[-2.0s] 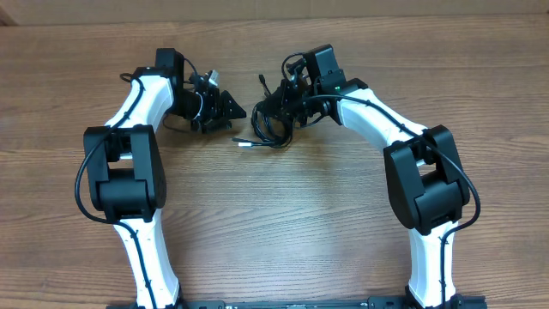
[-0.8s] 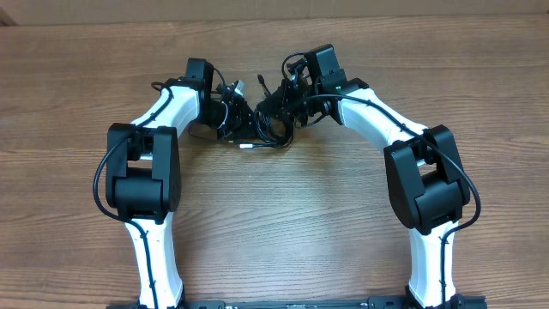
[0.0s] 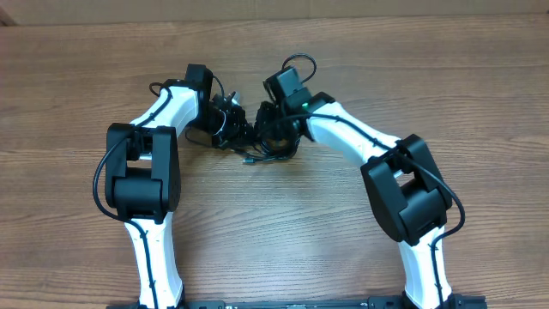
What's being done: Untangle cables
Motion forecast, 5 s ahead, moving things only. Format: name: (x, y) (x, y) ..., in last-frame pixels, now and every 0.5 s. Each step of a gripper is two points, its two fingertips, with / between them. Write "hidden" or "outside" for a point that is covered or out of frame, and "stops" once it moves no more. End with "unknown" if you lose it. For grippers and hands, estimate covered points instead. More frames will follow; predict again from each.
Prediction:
robot's left gripper: (257, 141)/(259, 140) (254, 142)/(255, 141) (249, 143)/(251, 142) (248, 143)/(249, 142) (245, 141)/(246, 140) (246, 137)/(247, 137) (255, 136)/(257, 136) (261, 139)/(264, 139) (264, 139)/(275, 140) (246, 135)/(261, 137) (246, 145)/(250, 145)
robot's right gripper: (260, 130)/(260, 130) (251, 126)/(273, 131) (274, 119)/(274, 119) (251, 129)/(251, 129) (247, 133)/(247, 133) (281, 137)/(282, 137) (293, 146)/(294, 146) (294, 146)/(295, 146) (293, 147)/(299, 149) (288, 147)/(296, 150) (292, 151)/(302, 154)

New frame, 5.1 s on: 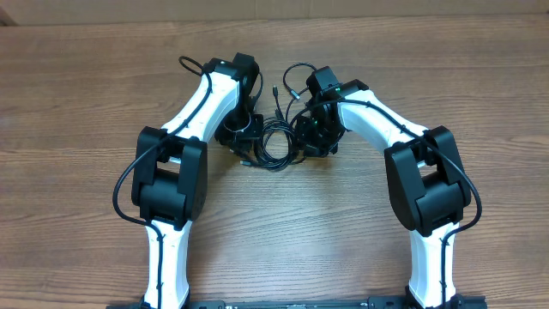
tangled black cable bundle: (279, 136) (280, 136) (280, 136) (280, 136) (280, 136) (280, 136) (280, 136) (278, 143) (274, 151) stops
robot's left gripper: (245, 150)/(248, 150) (246, 154)/(253, 153) (252, 130)/(264, 127) (251, 134)/(258, 133) (243, 142)/(248, 141) (238, 138)/(253, 134) (240, 146)/(252, 143) (227, 176)/(247, 173) (225, 178)/(248, 175) (234, 143)/(254, 143) (255, 141)/(278, 148)
robot's right gripper: (294, 151)/(304, 154) (293, 148)/(304, 151) (314, 139)/(331, 143) (323, 144)/(343, 148) (323, 146)/(344, 149) stops

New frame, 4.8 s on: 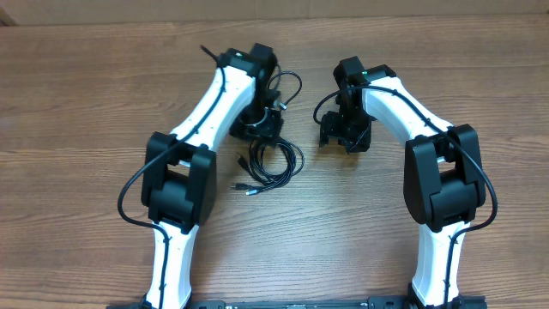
tangled black cable bundle: (273, 153) (276, 146) (280, 139) (257, 124) (257, 124) (257, 124) (257, 124) (257, 124) (258, 125) (259, 126) (262, 128)
robot's left gripper: (251, 141)/(275, 146) (253, 142)/(271, 147) (266, 132)/(266, 132) (245, 125)/(245, 125) (246, 125)/(246, 125) (247, 125)/(247, 125) (247, 126)/(247, 126) (247, 126)/(248, 126) (248, 126)/(248, 126) (251, 128)/(252, 128) (251, 128)/(252, 128)
robot's right gripper: (322, 146)/(347, 151) (323, 147)/(347, 151) (316, 147)/(340, 153) (297, 142)/(313, 149) (262, 150)/(277, 157) (258, 138)/(273, 148) (264, 151)/(281, 160) (252, 147)/(281, 161) (247, 144)/(274, 166) (254, 146)/(274, 173) (274, 168)/(290, 184)

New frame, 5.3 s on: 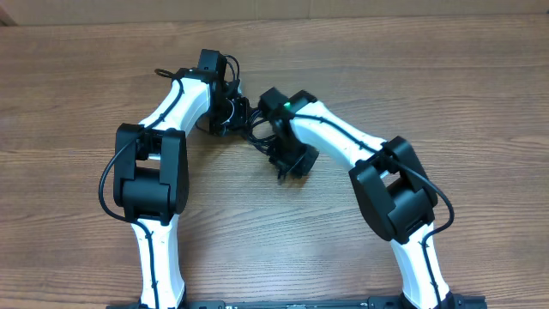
robot's left gripper: (249, 130)/(251, 129) (248, 131)/(251, 132) (250, 135)/(253, 135) (257, 138)/(260, 139) (261, 138)/(263, 139) (273, 135)/(275, 136) (247, 142)/(258, 146) (242, 121)/(258, 123) (244, 117)/(259, 120) (244, 119)/(261, 122) (247, 124)/(258, 126)
robot's right gripper: (284, 170)/(296, 177) (293, 166)/(299, 167) (297, 169)/(297, 169) (290, 163)/(290, 163) (285, 158)/(285, 158) (279, 140)/(279, 140) (285, 150)/(288, 152) (315, 142)/(320, 145) (315, 140)/(320, 143) stops

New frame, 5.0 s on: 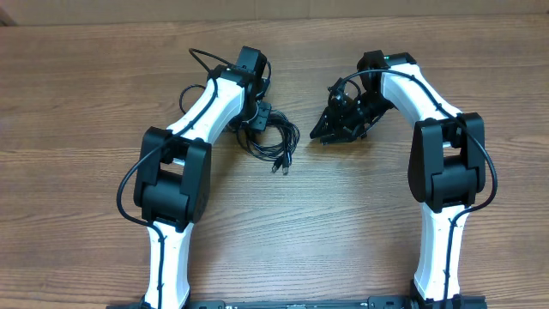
tangled black cable bundle: (261, 133) (261, 129) (263, 119) (267, 112) (271, 107) (270, 111) (266, 121) (266, 124) (266, 126) (269, 130) (274, 134)
robot's left gripper: (246, 124)/(257, 126) (249, 126)/(249, 126) (254, 95)/(255, 95) (255, 85)/(256, 85) (258, 90)/(258, 90) (260, 91)/(260, 91) (255, 99)/(255, 99) (241, 97)/(241, 97) (247, 107)/(247, 107) (265, 113)/(265, 113) (270, 117)/(270, 117)
robot's right gripper: (314, 138)/(321, 141) (315, 138)/(320, 140) (315, 115)/(319, 118) (305, 101)/(308, 106) (302, 94)/(307, 102) (298, 119)/(298, 119) (294, 137)/(296, 138) (305, 140)/(309, 141) (304, 120)/(308, 123) (286, 116)/(295, 126) (288, 116)/(296, 127)

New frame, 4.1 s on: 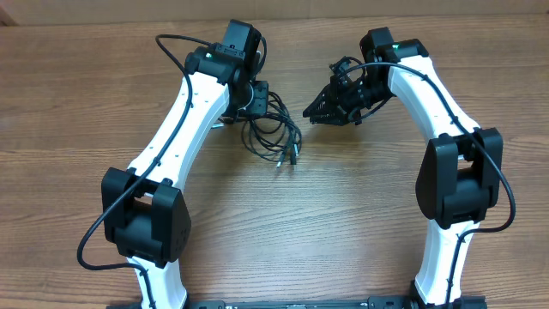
tangled black cable bundle: (266, 127) (270, 131) (274, 135) (279, 139) (278, 140) (280, 138) (281, 136) (276, 136) (271, 136) (274, 136) (288, 134)
robot's left gripper: (253, 109)/(253, 109) (265, 113)/(265, 113) (271, 117)/(272, 117) (274, 117)/(274, 117) (272, 116)/(273, 116) (276, 114)/(276, 114) (284, 114)/(285, 114) (285, 114)/(285, 114) (257, 123)/(257, 123) (252, 116)/(252, 116) (270, 115)/(270, 115)
robot's right gripper: (305, 116)/(309, 120) (284, 116)/(293, 126) (287, 117)/(296, 128) (290, 119)/(297, 128) (292, 127)/(300, 137) (292, 125)/(299, 137) (297, 122)/(301, 130) (292, 117)/(296, 125) (315, 120)/(315, 120) (365, 127)/(371, 134) (341, 114)/(354, 127)

